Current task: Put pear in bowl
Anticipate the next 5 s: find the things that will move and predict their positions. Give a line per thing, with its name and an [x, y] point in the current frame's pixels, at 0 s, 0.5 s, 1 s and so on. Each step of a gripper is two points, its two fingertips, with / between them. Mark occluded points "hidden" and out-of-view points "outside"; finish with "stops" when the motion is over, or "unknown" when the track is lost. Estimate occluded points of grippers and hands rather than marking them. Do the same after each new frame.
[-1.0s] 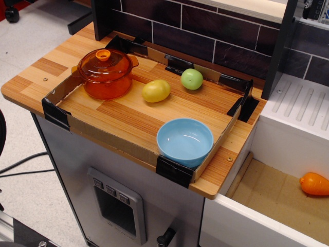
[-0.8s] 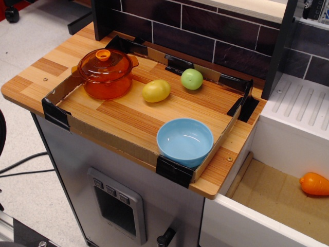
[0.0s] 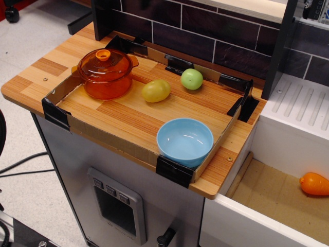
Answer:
green toy pear: [192, 79] [192, 79] [192, 79] [191, 79] [190, 78] [187, 75] [190, 62] [185, 66] [178, 97] [177, 136] [185, 148]
black robot gripper: outside [142, 31]/[181, 32] [159, 59]/[194, 61] [163, 72]/[196, 74] [167, 79]/[198, 83] [173, 77]/[196, 81] [176, 64]/[199, 66] [166, 68]/[191, 71] [158, 98]/[184, 104] [157, 107]/[187, 117] [162, 97]/[195, 107]

